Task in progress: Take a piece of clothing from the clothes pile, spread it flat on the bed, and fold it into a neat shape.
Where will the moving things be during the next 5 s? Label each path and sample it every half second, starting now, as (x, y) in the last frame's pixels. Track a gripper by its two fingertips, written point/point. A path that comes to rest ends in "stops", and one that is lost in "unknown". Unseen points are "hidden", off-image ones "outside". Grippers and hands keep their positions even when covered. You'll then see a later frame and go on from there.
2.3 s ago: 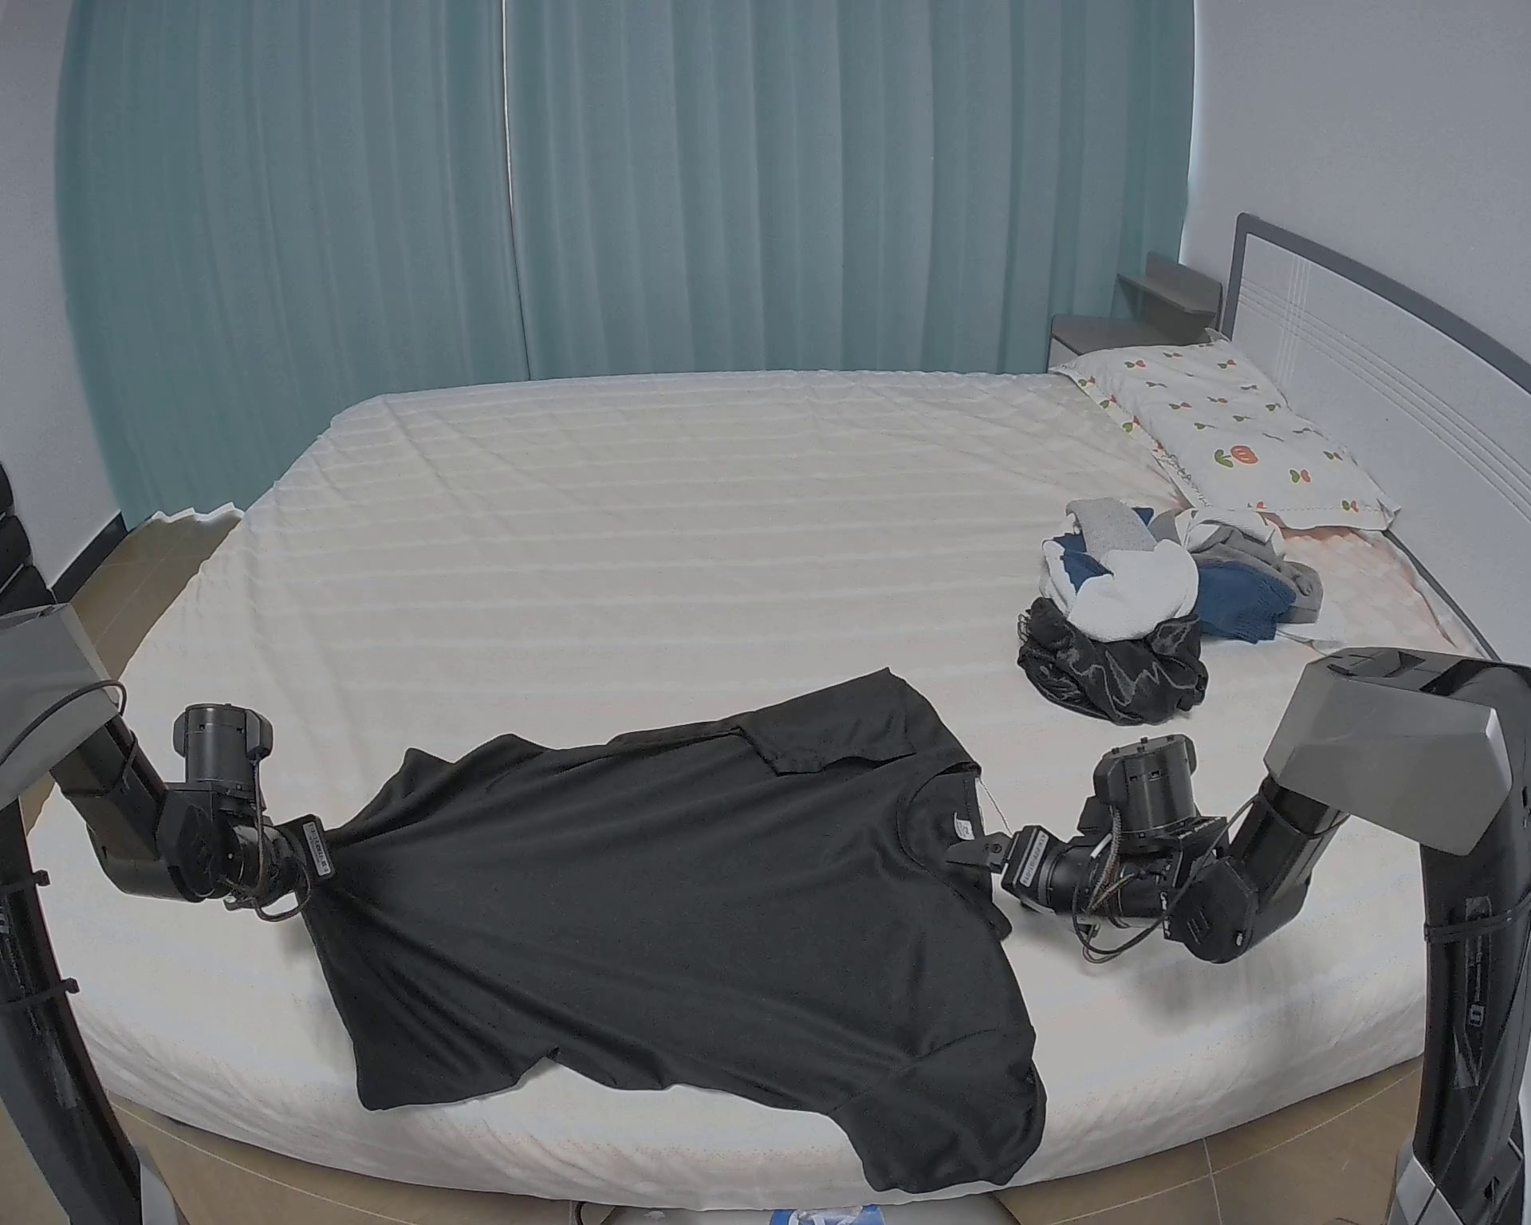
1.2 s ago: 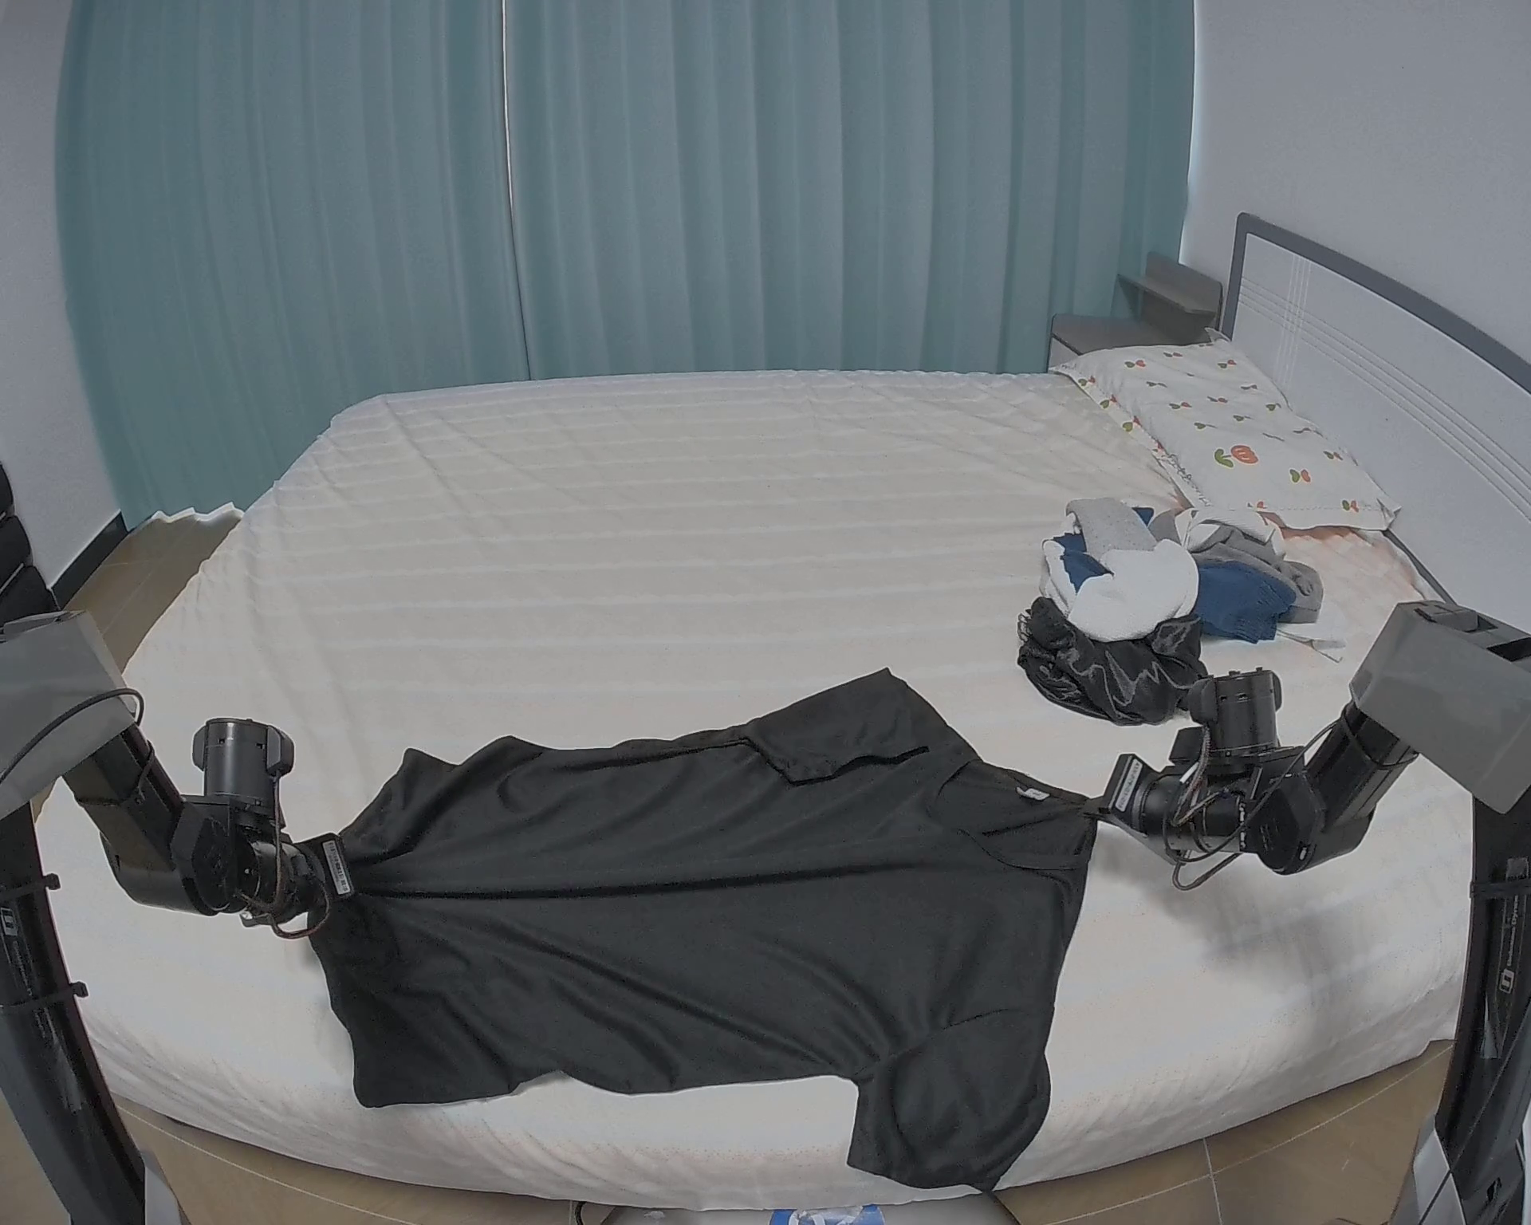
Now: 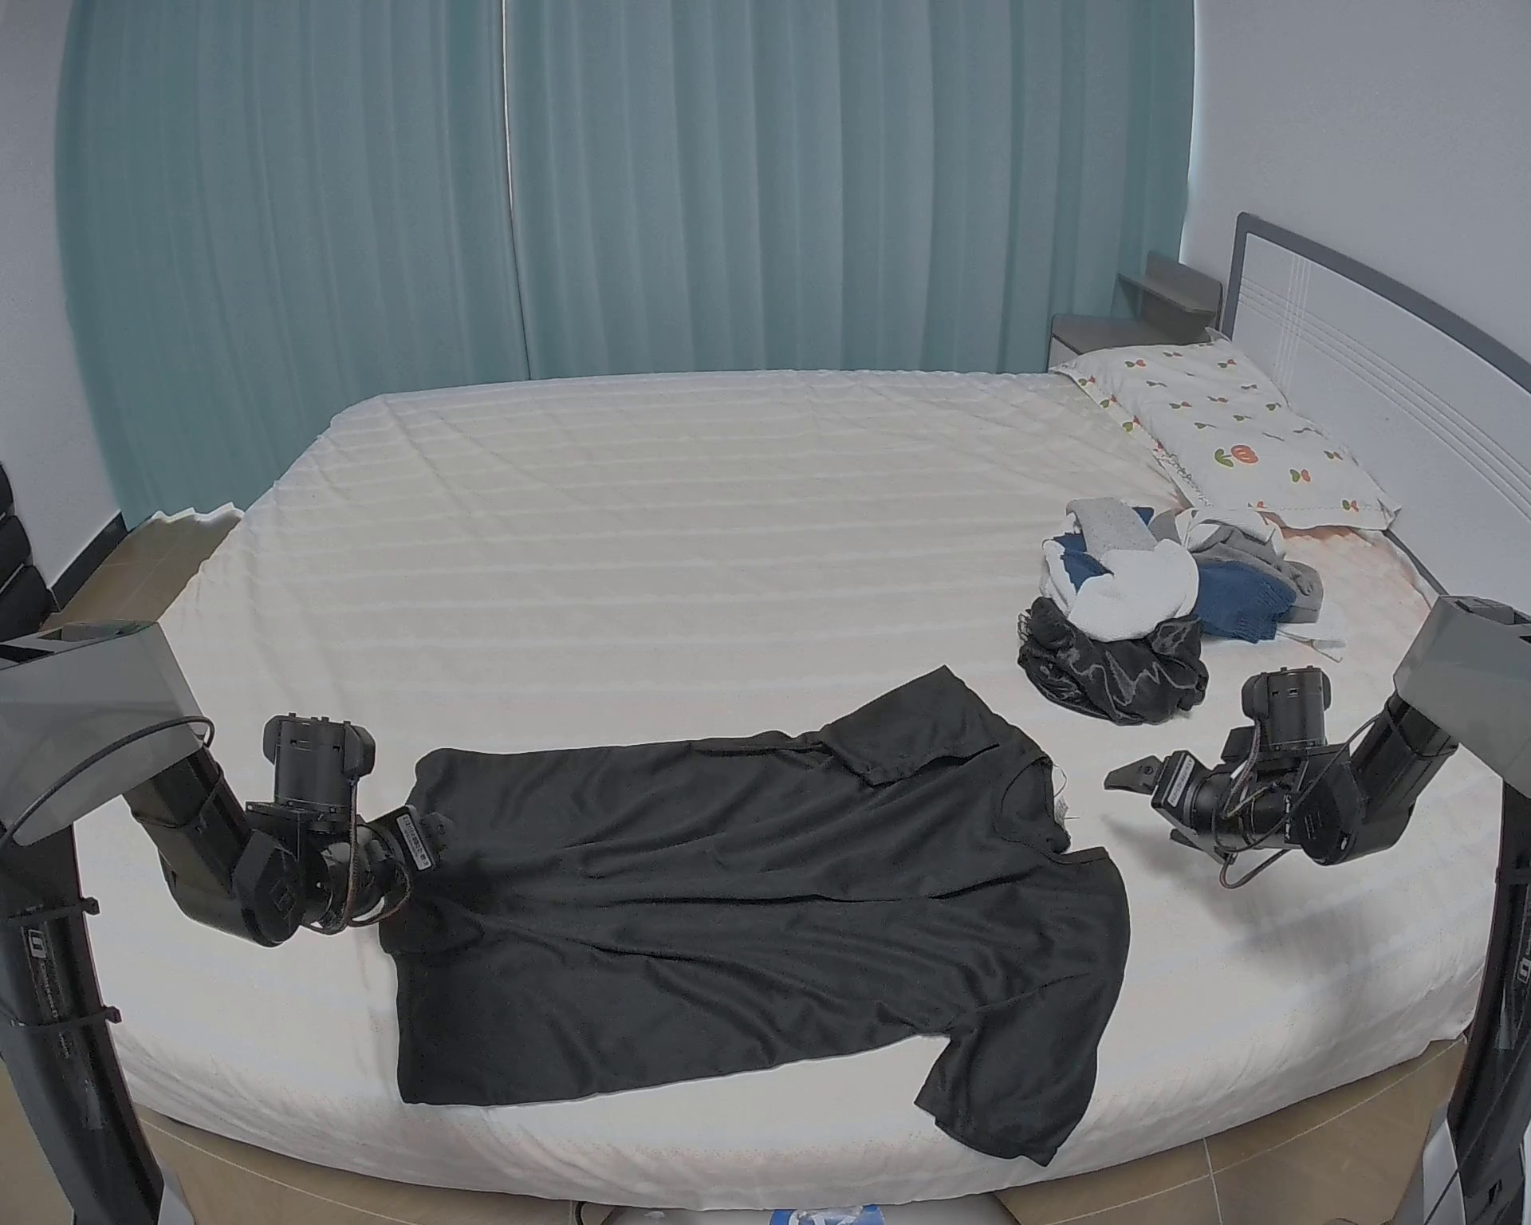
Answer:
black T-shirt: (780, 909) (780, 904) (773, 864) (773, 864) (773, 859) (773, 857) (763, 878) (757, 896) (754, 902) (752, 904) (767, 904)
robot's left gripper: (362, 870)/(449, 830) (351, 908)/(439, 864) (377, 1009)/(471, 975) (416, 1023)/(493, 996) (426, 994)/(431, 992) (406, 978)/(411, 976) (372, 991)/(377, 989) (339, 1014)/(344, 1013) (320, 1046)/(411, 1033) (317, 1003)/(414, 974) (319, 971)/(410, 927)
robot's right gripper: (1111, 773)/(1174, 825) (1086, 886)/(1152, 935) (1062, 948)/(1133, 989) (1059, 957)/(1131, 997) (1027, 980)/(1103, 1011) (1061, 993)/(1071, 996) (1107, 1018)/(1112, 1019) (1105, 1066)/(1110, 1065) (1094, 1063)/(1099, 1062) (1080, 989)/(1164, 997) (1117, 903)/(1193, 930)

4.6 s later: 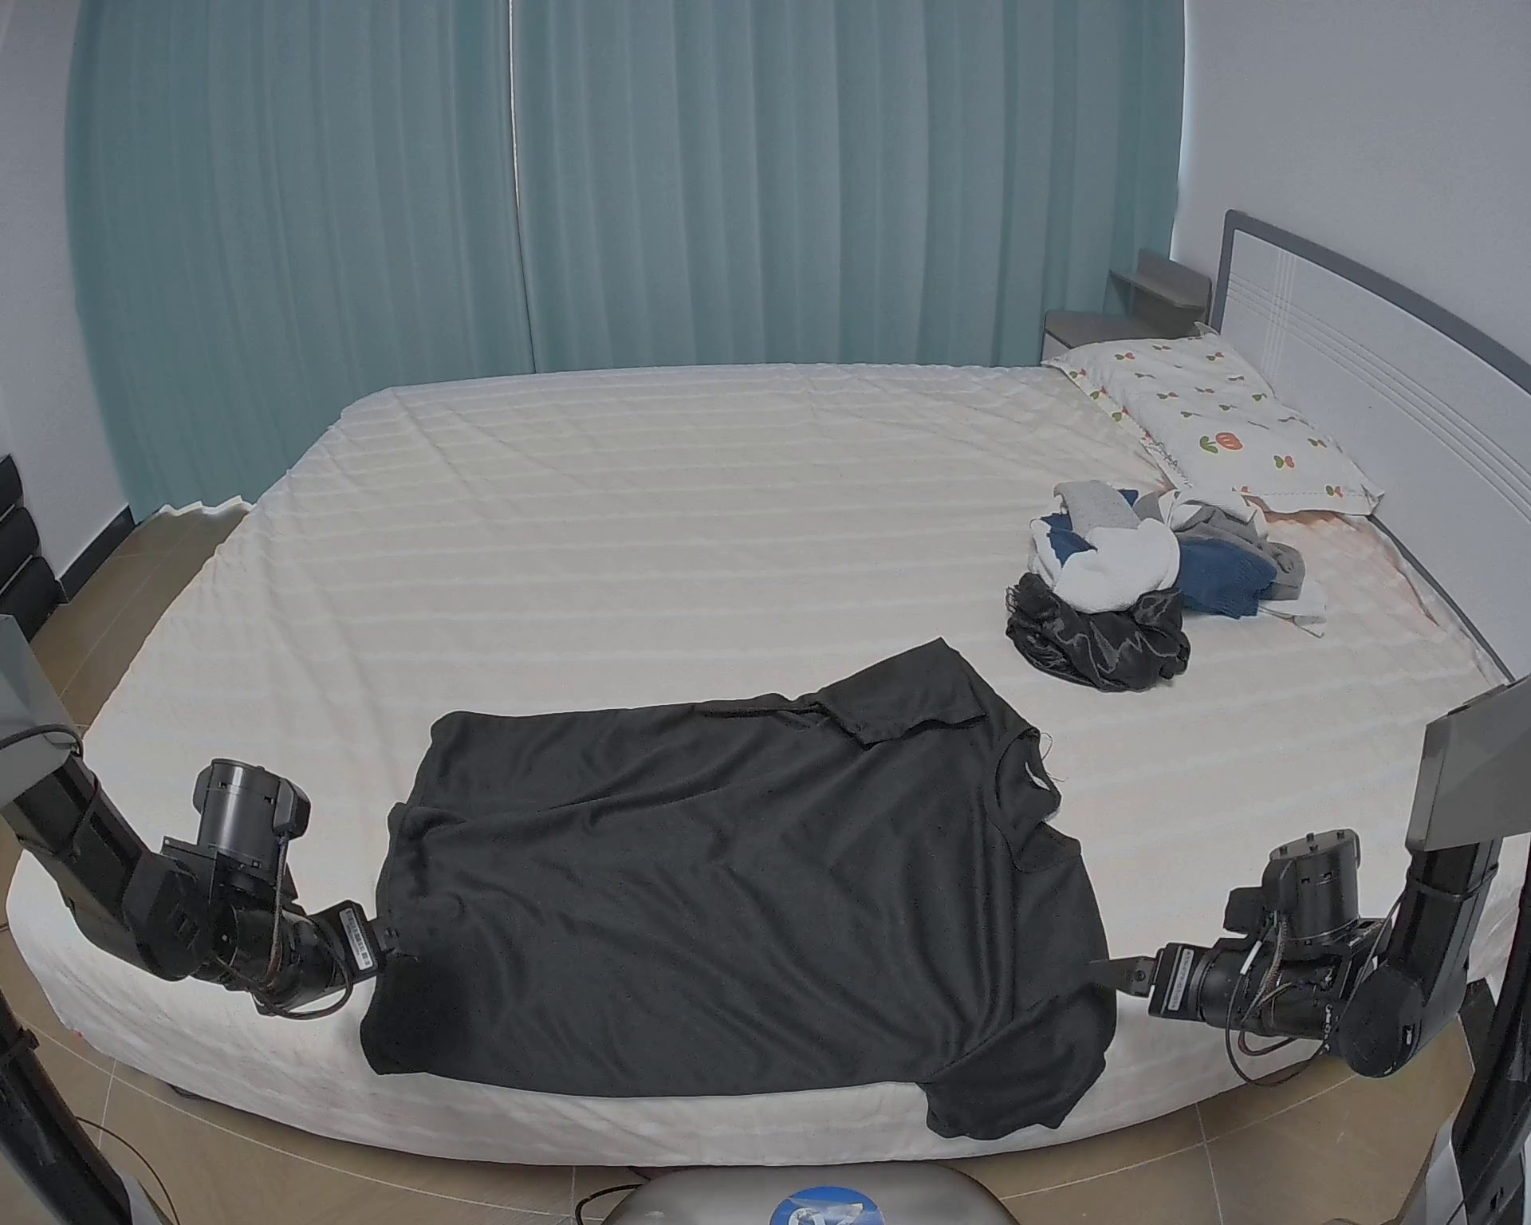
black T-shirt: (751, 904) (774, 904) (790, 916) (792, 942) (792, 967) stops
robot's left gripper: (317, 990)/(412, 952) (318, 969)/(409, 925) (354, 955)/(435, 893) (374, 884)/(446, 809) (409, 789)/(476, 719) (441, 766)/(503, 703) (462, 779)/(492, 755) (454, 725)/(459, 721) (442, 719)/(446, 715) (416, 763)/(474, 702) (430, 776)/(473, 699)
robot's right gripper: (1093, 963)/(1175, 976) (1117, 898)/(1192, 926) (1114, 888)/(1188, 919) (1105, 895)/(1180, 924) (1098, 893)/(1170, 928) (1088, 899)/(1161, 933) (1084, 902)/(1157, 937) (1084, 901)/(1157, 936) (1084, 875)/(1153, 917) (1069, 801)/(1127, 856) (980, 721)/(1046, 780)

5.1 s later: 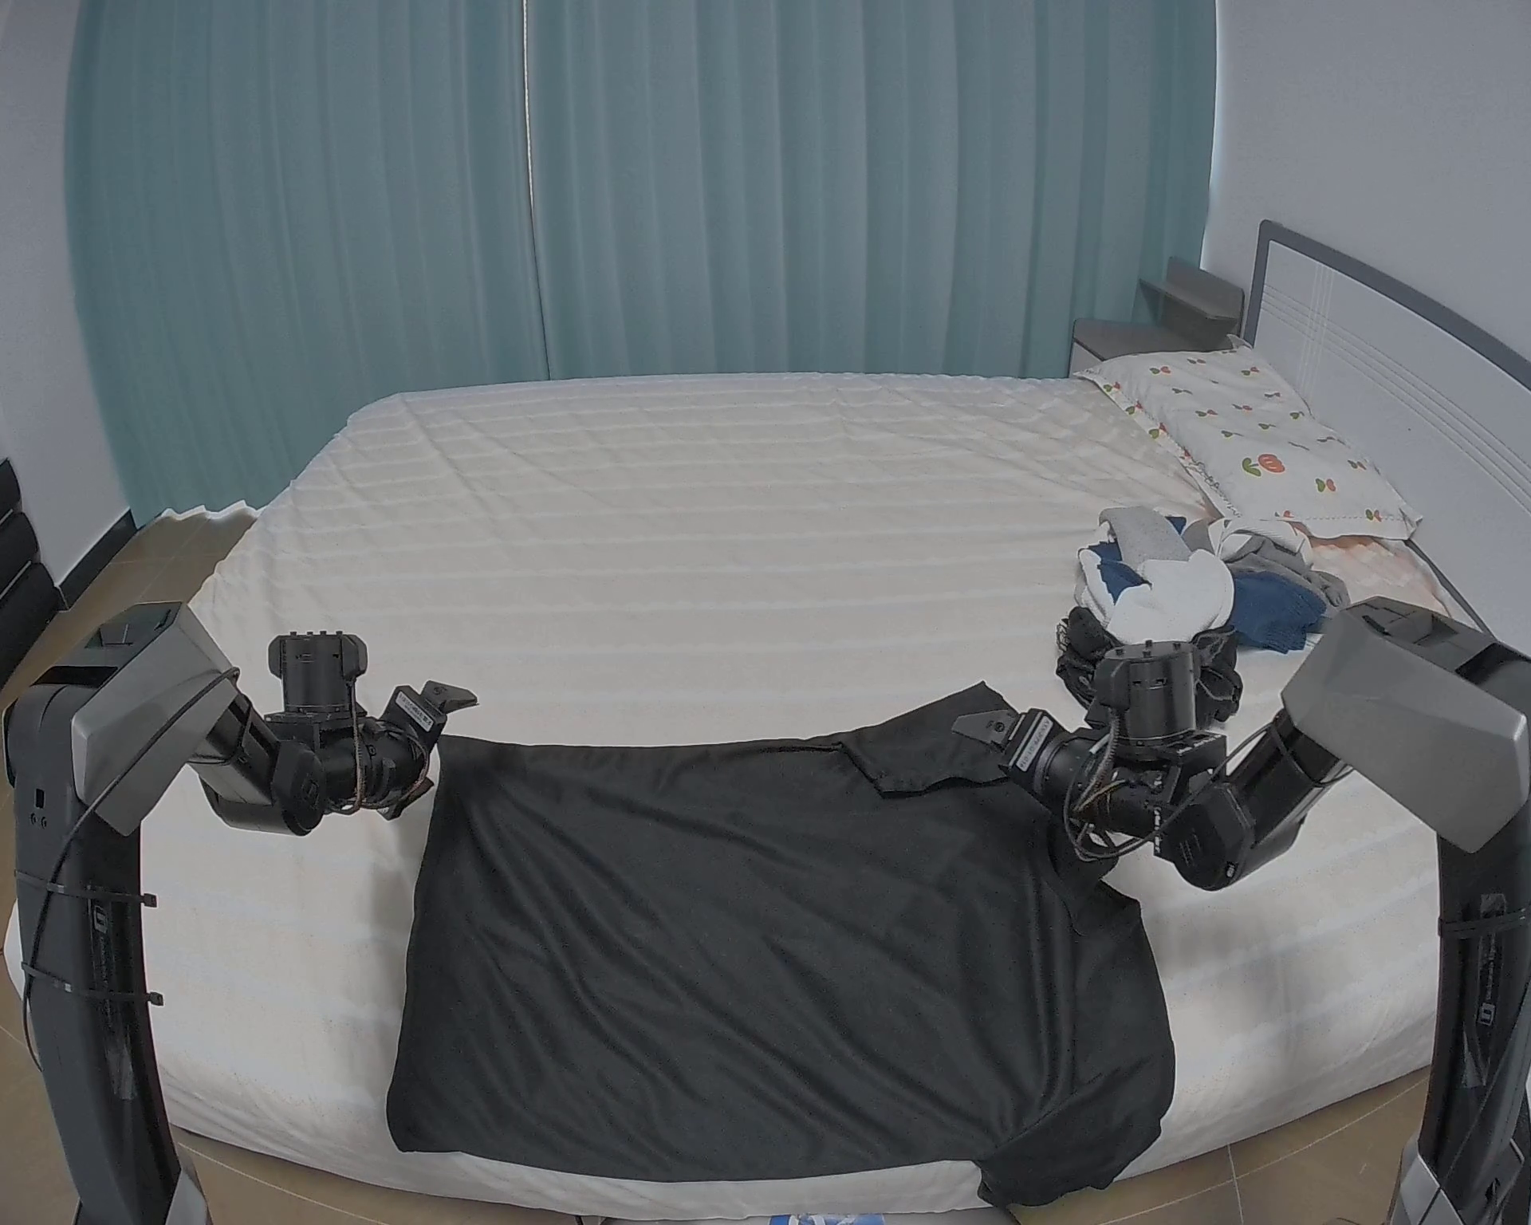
robot's left gripper: (431, 779)/(473, 700) (431, 782)/(471, 701) (432, 782)/(473, 701) (433, 782)/(473, 702) (432, 784)/(473, 704) (433, 784)/(474, 704) (433, 785)/(474, 704) (436, 759)/(481, 683) (430, 752)/(483, 685) (447, 763)/(495, 713) (468, 742)/(472, 739)
robot's right gripper: (964, 718)/(1032, 775) (927, 734)/(1002, 779) (931, 718)/(988, 755) (963, 678)/(967, 680) (905, 606)/(964, 646) (913, 635)/(978, 680) (960, 681)/(1030, 723) (1008, 691)/(1077, 719) (1001, 702)/(1069, 727) (996, 698)/(1064, 723) (1022, 715)/(1026, 716)

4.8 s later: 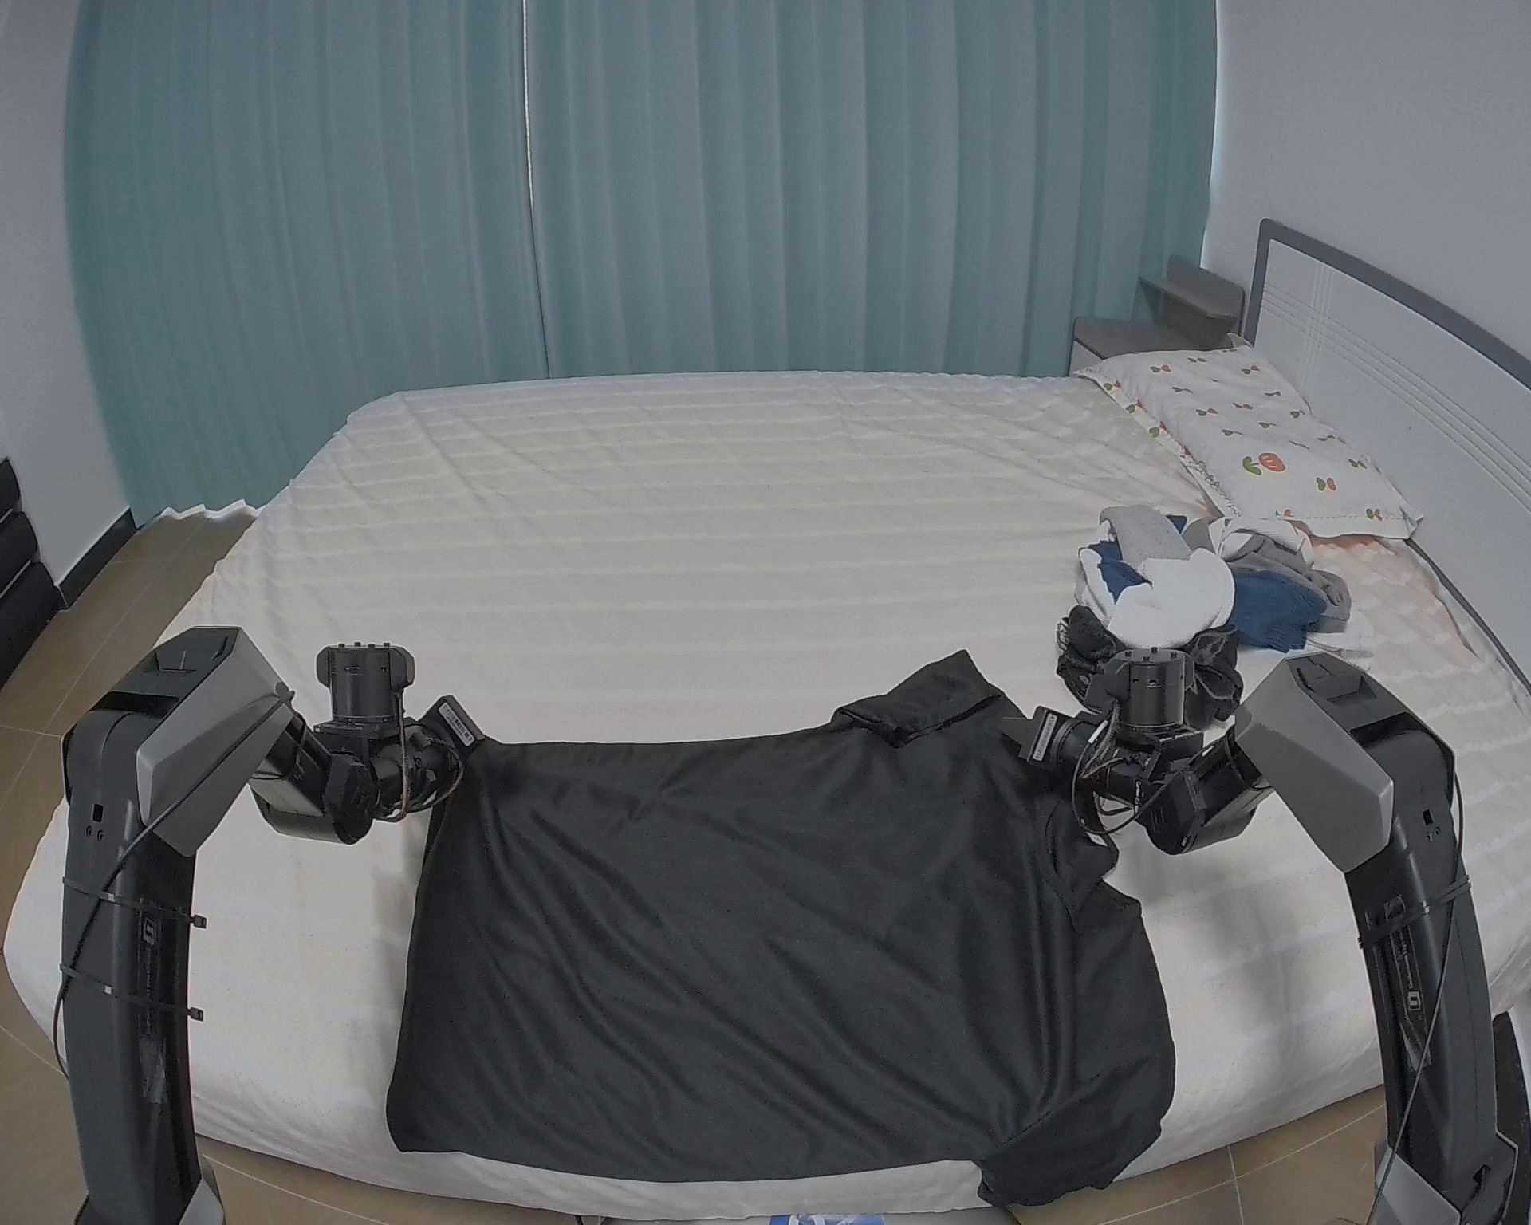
black T-shirt: (789, 950) (789, 945) (785, 926) (782, 915) (782, 919) (783, 918) (784, 902) (786, 885) (787, 873) (787, 860) (782, 845)
robot's left gripper: (470, 741)/(473, 738) (457, 731)/(460, 727) (434, 693)/(436, 688) (430, 686)/(432, 682) (429, 689)/(431, 685) (436, 703)/(443, 691) (413, 751)/(459, 677) (404, 759)/(452, 681) (404, 927)/(469, 861) (409, 974)/(484, 918) (413, 957)/(481, 891)
robot's right gripper: (1008, 714)/(1040, 725) (1037, 670)/(1040, 671) (1064, 654)/(1067, 656) (1065, 631)/(1069, 633) (1062, 641)/(1066, 643) (1041, 666)/(1061, 676) (1035, 680)/(1100, 714) (1084, 758)/(1150, 801) (1106, 809)/(1165, 867) (1115, 853)/(1171, 910) (1114, 862)/(1171, 918)

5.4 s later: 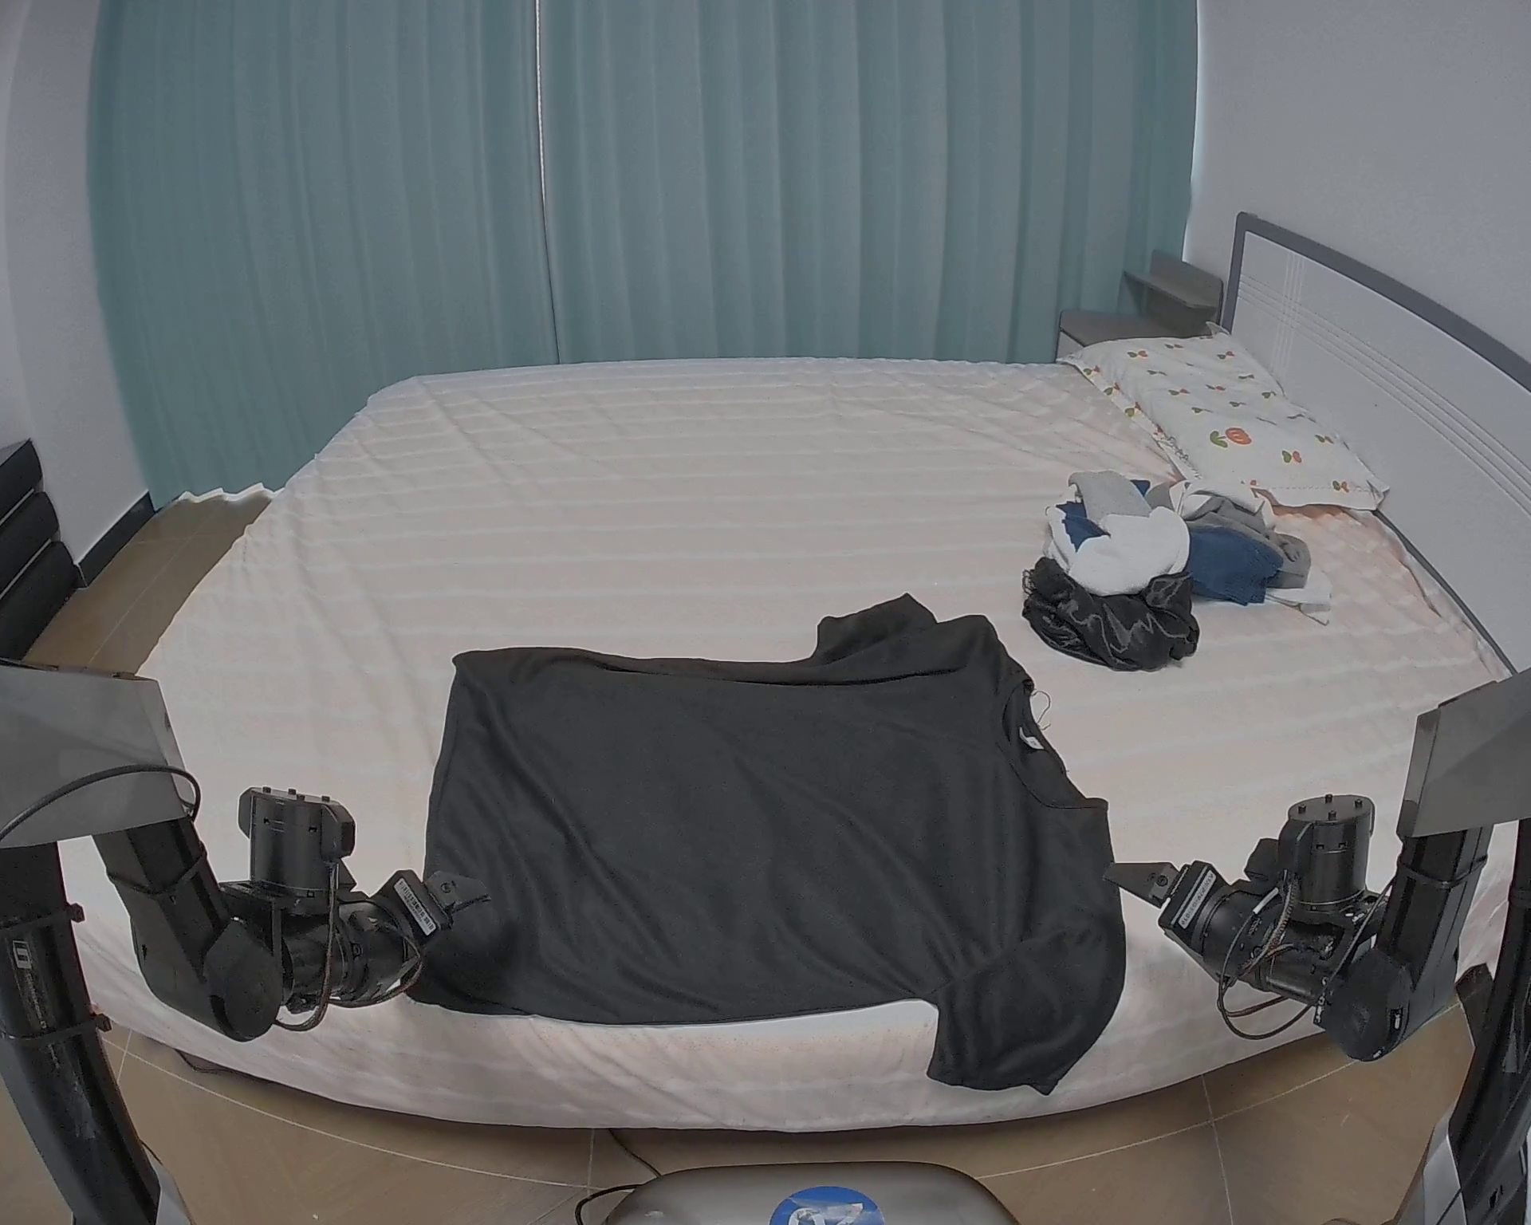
robot's left gripper: (414, 955)/(483, 890) (390, 979)/(471, 934) (398, 995)/(471, 956) (409, 1001)/(414, 999) (400, 1004)/(406, 1002) (381, 1004)/(466, 971) (390, 968)/(473, 946) (409, 967)/(481, 952) (439, 966)/(444, 964) stops
robot's right gripper: (1113, 864)/(1170, 921) (1110, 870)/(1168, 926) (1108, 871)/(1166, 926) (1106, 886)/(1165, 938) (1105, 889)/(1164, 942) (1103, 891)/(1162, 943) (1098, 891)/(1157, 943) (1096, 892)/(1155, 944) (1095, 895)/(1154, 946) (1075, 910)/(1134, 951) (1082, 901)/(1087, 905)

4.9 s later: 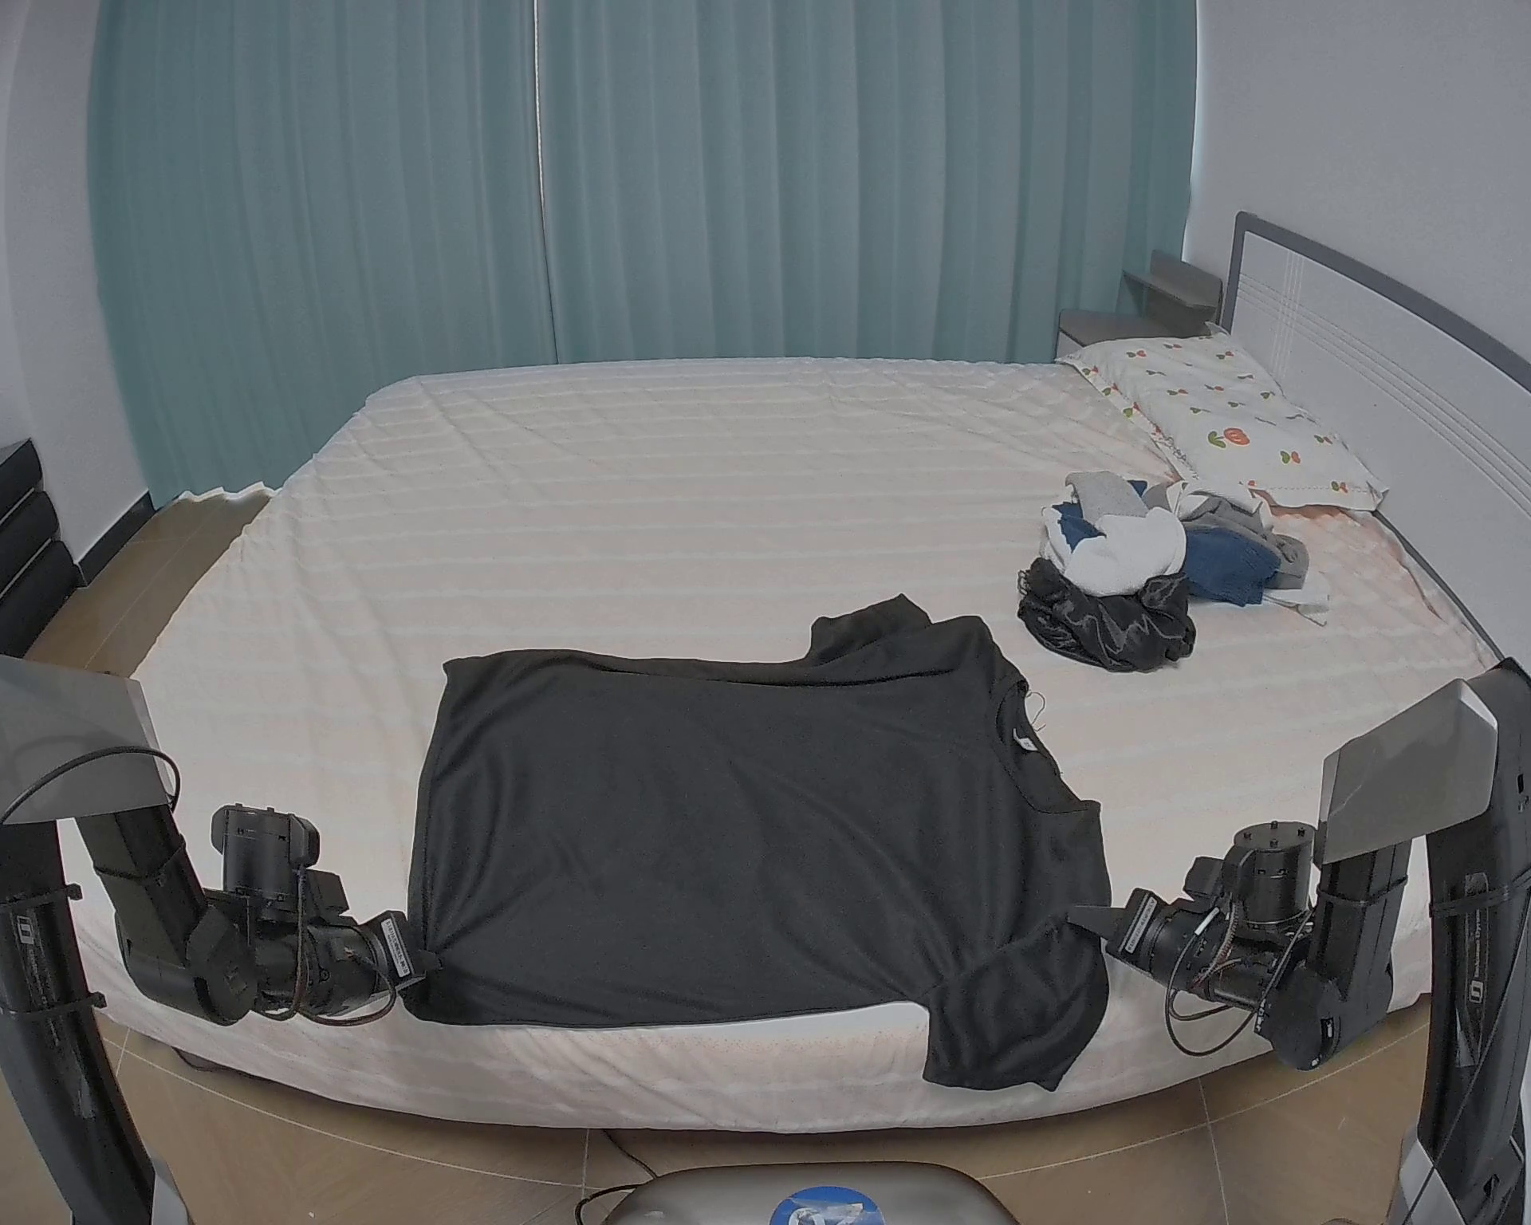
black T-shirt: (761, 840) (758, 833) (758, 833) (758, 833) (761, 834) (764, 835) (762, 862) (761, 890) (761, 888) (756, 842) (750, 854)
robot's left gripper: (433, 963)/(437, 960) (426, 961)/(430, 959) (426, 961)/(430, 958) (426, 959)/(431, 956) (426, 959)/(431, 957) (405, 943)/(409, 940) (383, 987)/(388, 985) (369, 1025)/(375, 1024) (361, 1001)/(367, 1000) (367, 920)/(372, 917) (373, 893)/(377, 889)
robot's right gripper: (1076, 904)/(1096, 917) (1075, 854)/(1080, 856) (1073, 860)/(1123, 888) (1052, 903)/(1103, 913) (1088, 927)/(1090, 927) (1121, 978)/(1123, 977) (1132, 1013)/(1134, 1012) (1131, 1054)/(1134, 1052) (1140, 1028)/(1143, 1027) (1139, 925)/(1141, 925) (1112, 870)/(1115, 870)

